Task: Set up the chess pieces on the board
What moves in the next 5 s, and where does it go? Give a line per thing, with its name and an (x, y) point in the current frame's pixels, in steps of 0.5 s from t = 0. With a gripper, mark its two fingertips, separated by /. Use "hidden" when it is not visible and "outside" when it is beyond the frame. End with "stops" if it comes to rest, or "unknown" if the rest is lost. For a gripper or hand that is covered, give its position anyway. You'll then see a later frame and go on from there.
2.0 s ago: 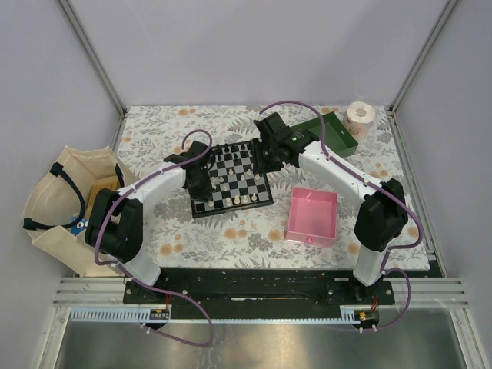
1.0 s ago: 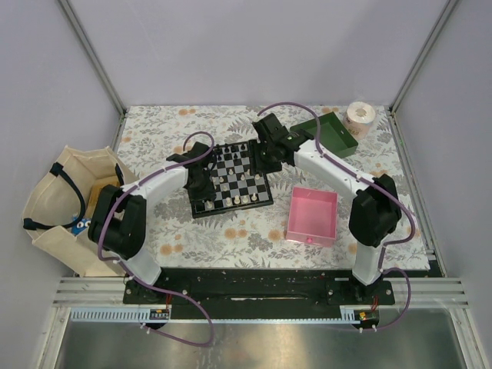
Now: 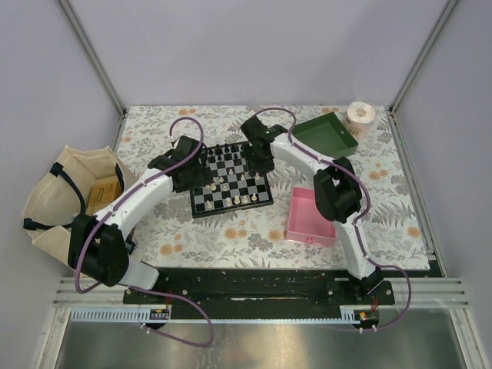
robot's right gripper: (253, 175)/(263, 173) (253, 173)/(262, 171) (254, 174)/(261, 172) (256, 175)/(261, 174) (258, 178)/(262, 177) (257, 179)/(263, 178) (255, 171)/(259, 170) (256, 173)/(261, 172) (256, 174)/(261, 173) (257, 174)/(259, 174) (264, 181)/(266, 181)

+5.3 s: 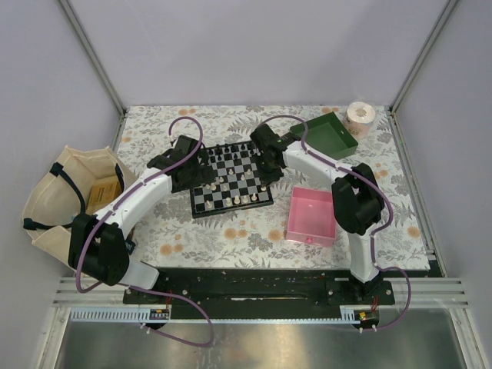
robot's left gripper: (185, 187)/(210, 180) (184, 187)/(210, 180) (184, 187)/(210, 180) (184, 187)/(210, 180) (184, 188)/(210, 181) (184, 188)/(210, 181) (184, 188)/(210, 181) (182, 189)/(207, 182) (181, 182)/(194, 178) stops

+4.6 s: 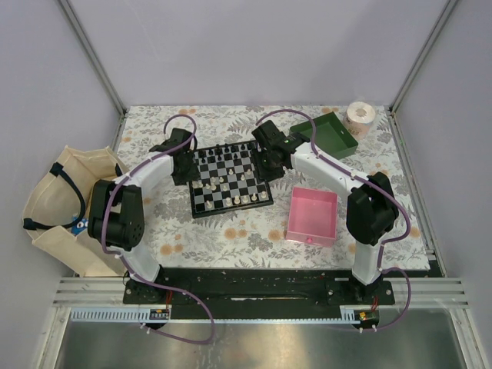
white rook: (194, 185) (194, 185) (194, 185) (194, 185) (193, 187) (195, 193) (199, 200) (200, 205) stops
robot's left gripper: (186, 183)/(196, 179) (188, 184)/(195, 181) (189, 184)/(195, 182) (191, 184)/(195, 183) (192, 184)/(194, 183) (192, 191)/(194, 190) (197, 199)/(200, 198) (198, 204)/(200, 204) (198, 205)/(201, 204) (196, 206)/(203, 203) (194, 187)/(205, 184)

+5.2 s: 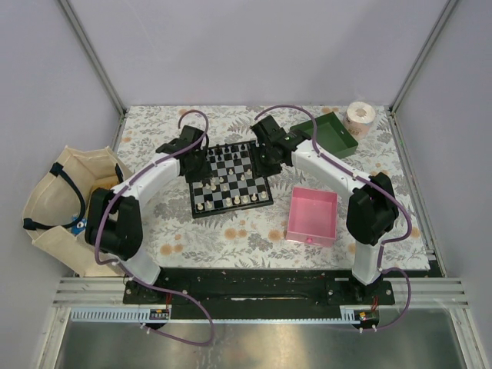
white bishop: (213, 187) (213, 187) (213, 187) (213, 187) (213, 187) (214, 188) (214, 190) (216, 196) (218, 201) stops
robot's left gripper: (200, 180)/(211, 177) (208, 181)/(216, 179) (209, 183)/(217, 182) (210, 184)/(216, 183) (212, 184)/(215, 184) (212, 184)/(215, 184) (212, 188)/(214, 188) (216, 198)/(218, 198) (216, 199)/(219, 198) stops

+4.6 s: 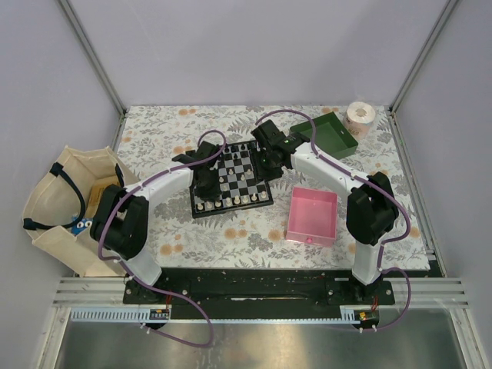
white pawn: (249, 172) (249, 172) (249, 172) (249, 172) (249, 172) (249, 172) (249, 172) (249, 172) (251, 173) (255, 177) (259, 181)
robot's left gripper: (216, 201)/(218, 200) (215, 202)/(220, 202) (212, 196)/(222, 195) (193, 179)/(213, 175) (181, 182)/(203, 176) (183, 182)/(204, 176) (183, 182)/(204, 177) (184, 182)/(205, 177) (184, 183)/(205, 177) (185, 183)/(206, 177) (185, 182)/(209, 175)
robot's right gripper: (256, 182)/(265, 180) (256, 182)/(265, 180) (256, 182)/(265, 180) (245, 174)/(254, 172) (243, 173)/(251, 171) (242, 171)/(250, 170) (243, 171)/(252, 170) (245, 172)/(252, 171) (248, 171)/(251, 171) (258, 179)/(259, 179) (260, 181)/(261, 181)

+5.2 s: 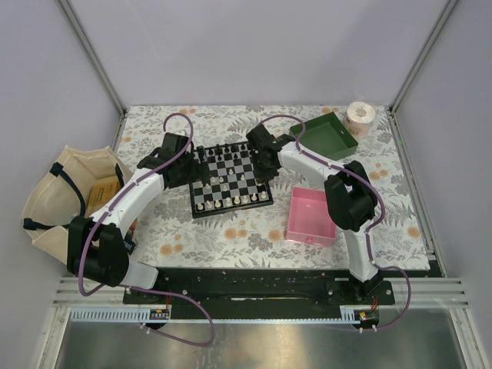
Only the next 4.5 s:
robot's right gripper: (260, 182)/(261, 181) (260, 183)/(262, 182) (260, 185)/(262, 184) (260, 186)/(264, 186) (254, 178)/(262, 177) (241, 171)/(251, 170) (240, 175)/(248, 174) stops

